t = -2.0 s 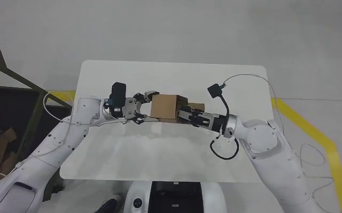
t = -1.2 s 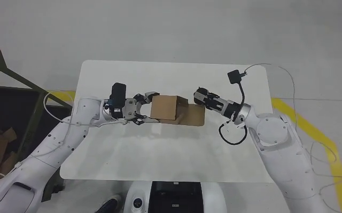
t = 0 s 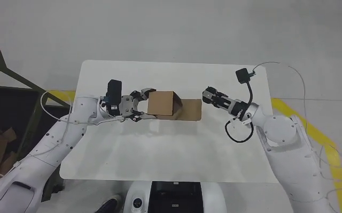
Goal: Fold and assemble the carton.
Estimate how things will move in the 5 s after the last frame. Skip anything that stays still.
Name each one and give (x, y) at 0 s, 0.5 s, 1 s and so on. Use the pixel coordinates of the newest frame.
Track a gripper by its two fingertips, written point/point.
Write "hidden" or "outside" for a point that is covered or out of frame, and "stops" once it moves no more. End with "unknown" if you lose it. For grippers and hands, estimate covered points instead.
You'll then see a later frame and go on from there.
robot's left gripper: (156, 91)/(157, 118) (156, 90)/(157, 117) (159, 95)/(160, 121) stops
robot's right gripper: (202, 93)/(202, 93) (195, 106)/(195, 106) (192, 103)/(192, 103) (188, 102)/(188, 103) (187, 107)/(187, 107) (182, 109)/(183, 109) (181, 109)/(182, 110) stops

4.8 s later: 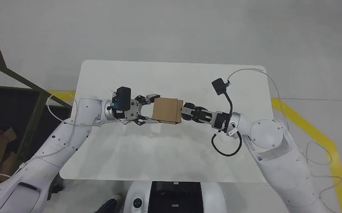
brown cardboard carton: (167, 111) (168, 111) (167, 110) (166, 110) (165, 110) (164, 108) (164, 107) (165, 111) (167, 117) (169, 120) (167, 118)
robot's left gripper: (160, 97)/(160, 123) (161, 97)/(161, 123) (160, 96)/(160, 122) (160, 96)/(160, 122) (159, 95)/(160, 122) (158, 94)/(159, 121) (158, 93)/(159, 120) (157, 94)/(158, 120) (163, 105)/(164, 127) (165, 109)/(165, 130) (159, 95)/(160, 127)
robot's right gripper: (180, 109)/(181, 110) (178, 109)/(178, 109) (187, 102)/(187, 102) (180, 109)/(180, 109) (177, 110)/(177, 110) (177, 114)/(177, 114) (173, 116)/(174, 116) (184, 108)/(184, 108) (191, 106)/(192, 106) (196, 109)/(196, 109) (193, 108)/(194, 110)

